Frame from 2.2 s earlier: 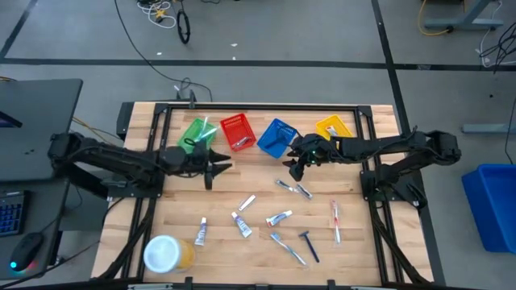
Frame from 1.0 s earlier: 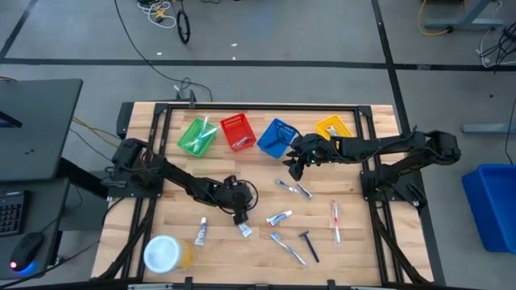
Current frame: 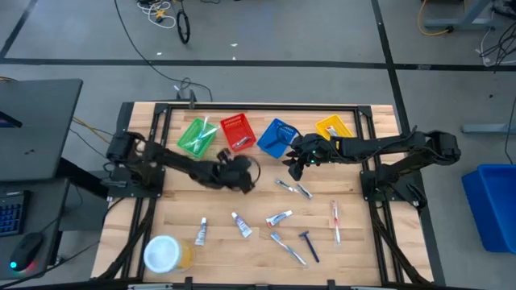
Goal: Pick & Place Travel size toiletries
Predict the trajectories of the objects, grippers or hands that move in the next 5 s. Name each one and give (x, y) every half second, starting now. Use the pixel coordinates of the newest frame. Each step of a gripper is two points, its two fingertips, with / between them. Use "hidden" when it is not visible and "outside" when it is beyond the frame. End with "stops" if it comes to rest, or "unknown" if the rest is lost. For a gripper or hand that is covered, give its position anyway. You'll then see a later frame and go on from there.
robot's left gripper: (246, 163)/(248, 165) (237, 130)/(239, 132) (237, 128)/(238, 130) (236, 130)/(237, 132) (238, 129)/(240, 133) (241, 125)/(244, 128) (249, 136)/(250, 138) (252, 147)/(253, 149) (253, 150)/(254, 152) stops
robot's right gripper: (283, 162)/(287, 156) (285, 164)/(288, 158) (284, 164)/(287, 158) (284, 164)/(287, 158) (283, 165)/(286, 160) (283, 167)/(286, 161) (286, 199)/(287, 190) (303, 241)/(304, 236) (311, 249)/(314, 243) (307, 246)/(311, 240) (311, 240)/(312, 237)

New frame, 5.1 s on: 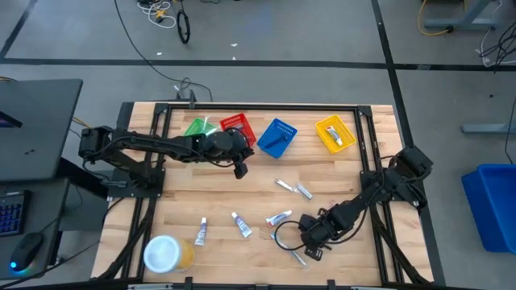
small toothpaste tube with red marking: (278, 218) (278, 218) (278, 218) (278, 218) (278, 218) (278, 218) (278, 218) (278, 218) (278, 218) (279, 219) (283, 207)
robot's left gripper: (253, 151)/(254, 153) (252, 148)/(253, 150) (252, 147)/(253, 149) (249, 141)/(250, 143) (249, 140)/(250, 142) (249, 141)/(250, 142) (249, 142)/(250, 143) (246, 145)/(248, 147) stops
robot's right gripper: (311, 239)/(312, 237) (295, 202)/(295, 200) (271, 143)/(271, 141) (271, 139)/(271, 137) (273, 144)/(273, 137) (281, 167)/(282, 158) (284, 202)/(283, 192) (287, 218)/(286, 205) (285, 222)/(283, 211) (284, 218)/(283, 213) (288, 214)/(287, 209)

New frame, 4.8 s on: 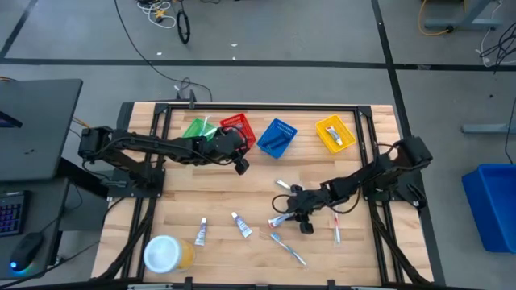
small toothpaste tube with red marking: (281, 219) (294, 182) (325, 131) hidden hidden hidden (327, 139) stops
robot's left gripper: (247, 145)/(249, 148) (247, 145)/(249, 148) (247, 145)/(249, 148) (247, 145)/(249, 148) (247, 145)/(249, 148) (248, 147)/(250, 151) (253, 154)/(255, 158) (254, 152)/(256, 156) (254, 158)/(256, 161) (255, 165)/(256, 169) (256, 170)/(256, 174)
robot's right gripper: (285, 218)/(285, 214) (298, 178)/(299, 173) (330, 134)/(334, 132) (335, 134)/(340, 132) (329, 131)/(338, 128) (299, 132)/(303, 127) (291, 183)/(292, 176) (288, 220)/(290, 211) (286, 248)/(287, 240) (293, 256)/(294, 247) (294, 255)/(294, 246)

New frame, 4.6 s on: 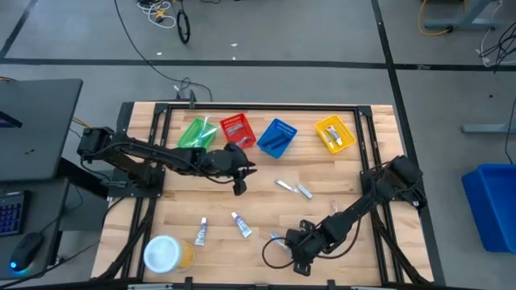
wrapped blue and white toothbrush: (289, 249) (290, 249) (288, 238) (281, 197) (287, 162) (281, 165) (276, 168) (270, 171) (264, 168) (258, 164) (219, 142)
robot's left gripper: (255, 165)/(256, 170) (256, 175)/(256, 180) (253, 191)/(253, 196) (253, 183)/(254, 187) (251, 170)/(253, 174) (255, 161)/(257, 165) (265, 161)/(267, 167) (268, 160)/(269, 170) (268, 163)/(268, 167) (265, 160)/(266, 162) (231, 138)/(231, 138)
robot's right gripper: (293, 258)/(295, 248) (294, 253)/(294, 246) (292, 235)/(292, 235) (287, 193)/(287, 193) (293, 161)/(293, 160) (276, 158)/(276, 157) (275, 164)/(275, 164) (265, 168)/(265, 167) (262, 168)/(262, 167) (262, 169)/(262, 162) (273, 178)/(275, 169)

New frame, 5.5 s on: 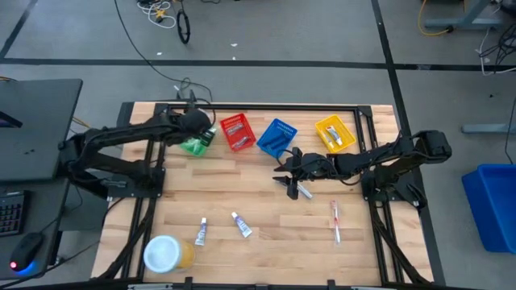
silver nail clipper: (285, 186) (285, 186) (285, 186) (285, 186) (285, 186) (285, 186) (283, 186) (277, 185) (272, 184) stops
robot's left gripper: (196, 124)/(197, 125) (193, 127)/(194, 127) (193, 128)/(198, 131) (199, 125)/(204, 129) (229, 146)/(232, 151) (249, 172)/(250, 178) (258, 175)/(259, 180) (261, 177)/(262, 182) (263, 178)/(264, 189) stops
robot's right gripper: (273, 177)/(275, 171) (274, 177)/(275, 172) (274, 177)/(274, 173) (274, 177)/(276, 169) (284, 184)/(287, 176) (282, 189)/(285, 180) (281, 189)/(282, 183) (273, 188)/(273, 185) (264, 186)/(264, 184) stops

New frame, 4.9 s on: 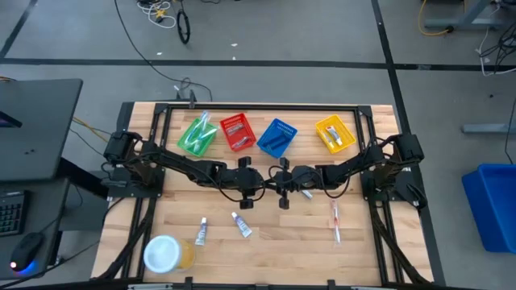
robot's left gripper: (262, 181)/(263, 187) (262, 181)/(263, 187) (262, 182)/(263, 186) (262, 181)/(263, 187) (262, 182)/(263, 186) (261, 182)/(262, 185) (247, 163)/(248, 165) (235, 132)/(237, 134) (238, 136)/(240, 139) (237, 135)/(242, 140) (247, 131)/(251, 136)
robot's right gripper: (263, 186)/(264, 184) (264, 186)/(265, 184) (264, 187)/(264, 185) (264, 187)/(264, 185) (264, 187)/(264, 185) (264, 189)/(264, 182) (273, 183)/(275, 172) (273, 182)/(275, 172) (273, 182)/(275, 173) (273, 182)/(275, 173) (274, 179)/(278, 170)

